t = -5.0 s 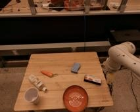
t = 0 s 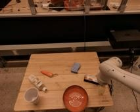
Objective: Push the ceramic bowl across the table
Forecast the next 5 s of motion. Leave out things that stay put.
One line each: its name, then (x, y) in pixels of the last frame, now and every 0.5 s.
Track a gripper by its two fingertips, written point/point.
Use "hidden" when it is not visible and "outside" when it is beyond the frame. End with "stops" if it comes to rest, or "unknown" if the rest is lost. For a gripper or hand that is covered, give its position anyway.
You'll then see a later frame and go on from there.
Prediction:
robot's right gripper: (100, 92)/(96, 76) (99, 93)/(96, 77) (98, 93)/(95, 77) (97, 93)/(94, 78) (97, 93)/(94, 78) (96, 93)/(94, 78) (96, 93)/(93, 78) (95, 93)/(93, 78) (89, 93)/(87, 85) (80, 92)/(80, 91) (75, 94)/(75, 93)

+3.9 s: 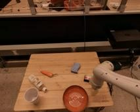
robot's right gripper: (92, 93)/(89, 83) (81, 92)/(80, 91) (76, 94)/(75, 93) (73, 93)/(73, 92) (71, 90)/(71, 89) (71, 90)/(71, 89) (70, 89)/(70, 88) (70, 89)/(70, 88) (70, 88)/(70, 88) stops

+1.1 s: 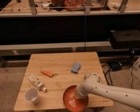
robot's right gripper: (75, 94)/(75, 93) (73, 92)/(72, 91) (71, 89)/(71, 88) (71, 89)/(71, 88) (70, 89)/(70, 88) (70, 89)/(70, 88) (70, 88)/(70, 87) (70, 88)/(70, 87) stops

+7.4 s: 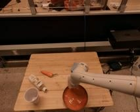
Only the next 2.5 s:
red ceramic bowl: (75, 98) (75, 98) (75, 98) (74, 94) (73, 91) (72, 88)
robot's right gripper: (69, 85)/(68, 84) (69, 84)/(68, 83) (70, 86)/(69, 86) (71, 88)/(71, 87) (70, 85)/(70, 85) (67, 83)/(67, 82)

